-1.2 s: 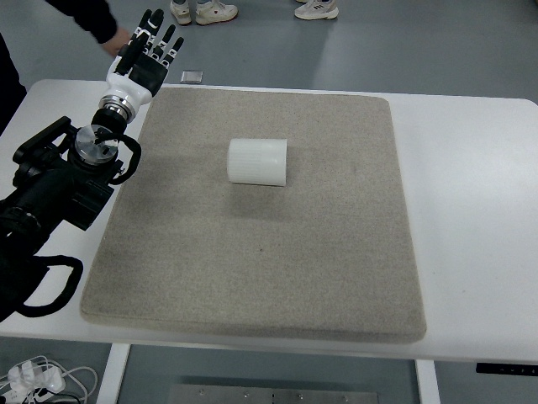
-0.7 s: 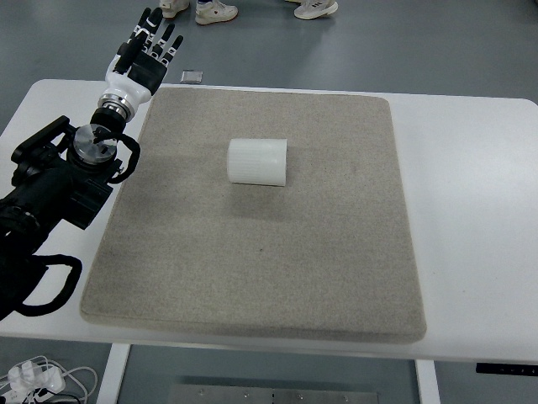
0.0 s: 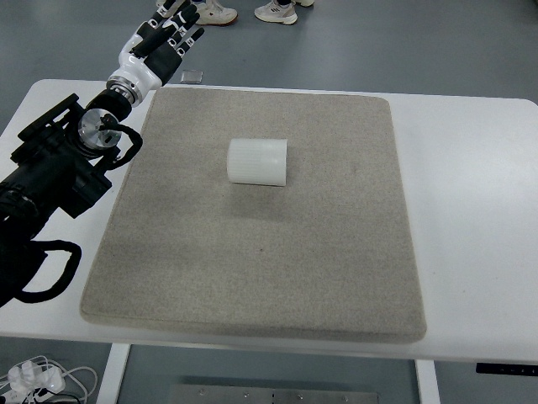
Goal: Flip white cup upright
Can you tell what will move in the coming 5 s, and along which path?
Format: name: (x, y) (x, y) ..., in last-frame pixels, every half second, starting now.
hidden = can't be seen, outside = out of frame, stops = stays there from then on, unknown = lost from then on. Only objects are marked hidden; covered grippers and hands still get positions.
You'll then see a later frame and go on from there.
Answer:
white cup: (257, 162) (257, 162) (257, 162) (257, 162) (257, 162) (257, 162) (257, 162) (253, 163) (256, 155) (268, 137) (275, 122)
robot's left hand: (191, 4) (254, 17) (287, 69) (270, 117) (257, 134) (264, 150) (281, 156) (281, 172) (274, 172) (295, 140) (303, 100)

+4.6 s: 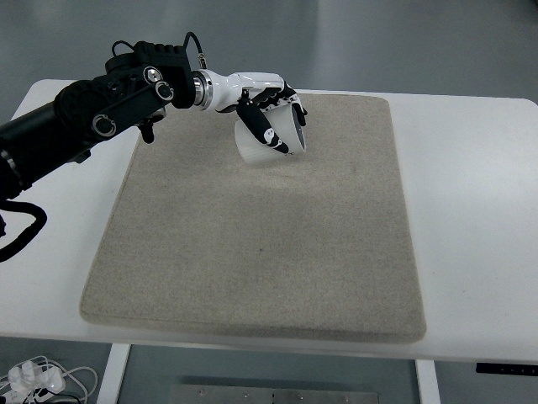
white cup: (270, 134) (276, 120) (266, 128) (257, 133) (261, 129) (266, 137) (266, 141) (257, 144) (249, 148) stops
robot's left hand: (297, 134) (301, 97) (278, 107) (262, 113) (273, 114) (281, 125) (274, 118) (278, 117) (256, 65) outside outside

